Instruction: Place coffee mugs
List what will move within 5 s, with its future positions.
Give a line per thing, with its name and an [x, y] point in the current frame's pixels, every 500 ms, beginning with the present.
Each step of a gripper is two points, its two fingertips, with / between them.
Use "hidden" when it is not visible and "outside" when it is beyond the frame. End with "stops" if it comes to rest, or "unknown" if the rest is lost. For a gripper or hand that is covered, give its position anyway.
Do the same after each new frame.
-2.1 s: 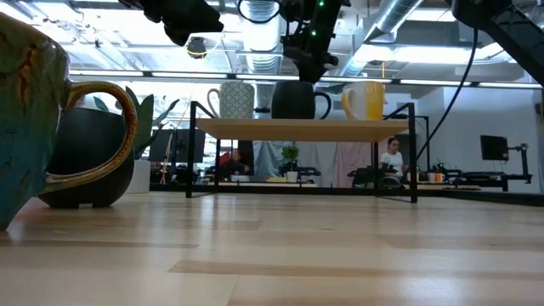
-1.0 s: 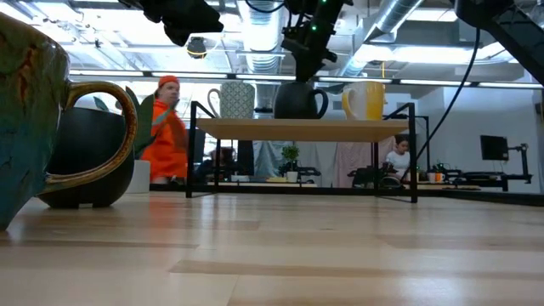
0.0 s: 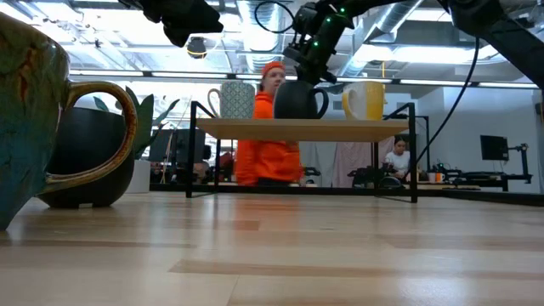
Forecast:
round black mug: [82, 157] [82, 157] [82, 157] [82, 157] [82, 157] [82, 157] [82, 157] [82, 157] [83, 157] [126, 112] [212, 53]
robot's left gripper: [222, 26]/[219, 18] [222, 27]/[219, 19] [220, 31]/[217, 23] [221, 33]/[219, 26] [223, 32]/[222, 25] [223, 30]/[222, 23] [167, 49]/[159, 34] [124, 99]/[114, 86] [106, 138]/[91, 133] [120, 122]/[120, 122] [231, 22]/[231, 22]
robot's right gripper: [297, 98]/[297, 98] [299, 96]/[299, 96] [325, 50]/[325, 50] [356, 32]/[356, 32] [384, 32]/[383, 33] [364, 29]/[363, 31] [361, 30]/[360, 31] stops

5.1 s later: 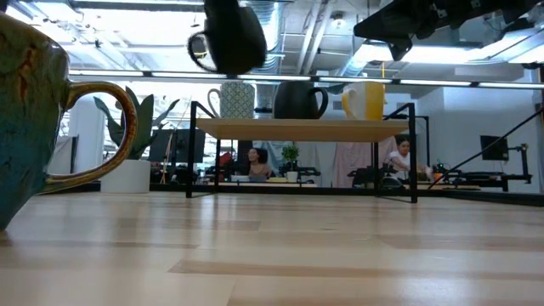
round black mug: [231, 41] [235, 80] [231, 90] [227, 89] [226, 85] [227, 85] [228, 87] [227, 89] stops
robot's left gripper: [241, 36]/[241, 36] [244, 73]/[244, 73] [239, 85]/[239, 85] [237, 84]/[237, 84] [235, 76]/[235, 76] [234, 79]/[234, 79] [237, 80]/[237, 79] [237, 80]/[238, 78] [241, 80]/[243, 75] [248, 52]/[249, 46] [271, 19]/[270, 12]

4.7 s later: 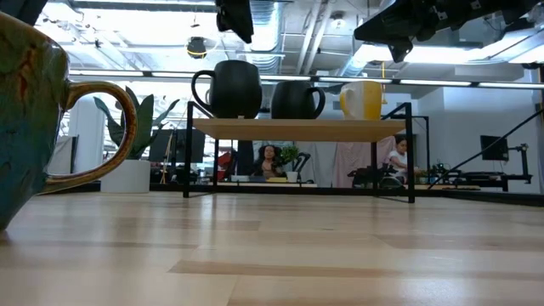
robot's left gripper: [248, 42]/[250, 36] [263, 24]/[262, 18] [225, 31]/[223, 26] [213, 28]/[210, 23] [212, 33]/[210, 28] [213, 31]/[211, 27] [213, 30]/[211, 26] [213, 31]/[211, 27] [214, 34]/[212, 31] stops
robot's right gripper: [358, 34]/[357, 36] [362, 28]/[361, 29] [355, 11]/[354, 13] [350, 16]/[349, 18] [350, 16]/[350, 18] [350, 16]/[349, 18] [388, 16]/[384, 26] outside outside outside outside

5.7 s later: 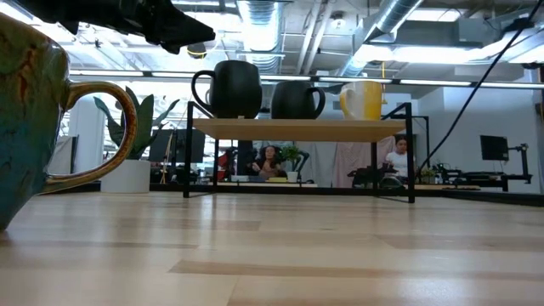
white mug: hidden hidden [310, 40] [307, 80] [305, 83] [304, 85] [304, 85] [304, 86] [304, 88] [304, 90] [302, 93]
robot's right gripper: outside [442, 37]/[440, 41] [317, 65]/[318, 67] [318, 93]/[320, 94] [319, 95]/[322, 96] [317, 95]/[320, 96] [317, 95]/[320, 96] [317, 95]/[320, 96] [317, 95]/[320, 96] [314, 93]/[322, 96] [307, 90]/[317, 95]

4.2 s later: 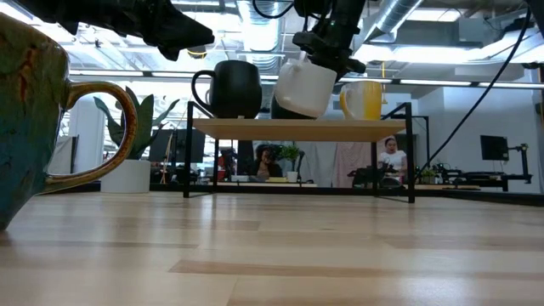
teal and brown glazed mug: [26, 124] [26, 124] [26, 124] [26, 124] [26, 124] [26, 124] [26, 124] [26, 124] [29, 124] [33, 125] [37, 128]
robot's left gripper: [213, 38]/[212, 34] [213, 38]/[212, 34] [213, 38]/[211, 34] [213, 39]/[211, 35] [211, 45]/[210, 41] outside outside [89, 38]/[69, 31] [66, 46]/[46, 35] [66, 81]/[47, 74] [89, 41]/[71, 32]
robot's right gripper: [317, 94]/[320, 96] [310, 91]/[320, 96] [313, 90]/[323, 94] [326, 56]/[334, 62] [368, 63]/[371, 65] [399, 73]/[399, 74] [395, 84]/[395, 85] [391, 87]/[391, 88] stops

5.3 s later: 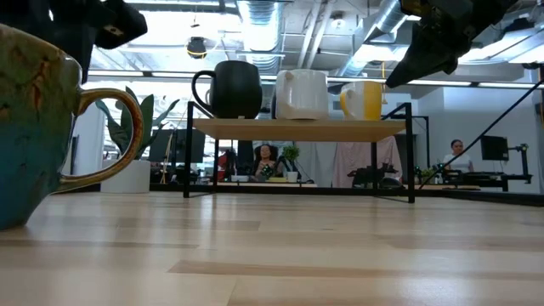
teal and brown glazed mug: [37, 128] [37, 128] [37, 128] [34, 128] [80, 95] [202, 13] [277, 48] [290, 97] [303, 145] [292, 105] [296, 92]
robot's left gripper: [89, 78]/[70, 72] [80, 80]/[53, 68] [87, 87]/[64, 76] [52, 124]/[22, 115] [70, 135]/[63, 133] [222, 32]/[220, 31] [288, 59]/[287, 59] [333, 130]/[333, 130] [312, 137]/[311, 137] [304, 110]/[303, 110] [311, 101]/[311, 101]
robot's right gripper: [389, 85]/[389, 86] [389, 85]/[389, 85] [389, 85]/[389, 86] [389, 84]/[389, 85] [388, 84]/[388, 84] [388, 83]/[388, 84] [401, 69]/[401, 70] [422, 59]/[422, 60] [413, 62]/[410, 65] [391, 79]/[375, 84] [378, 75]/[363, 86]

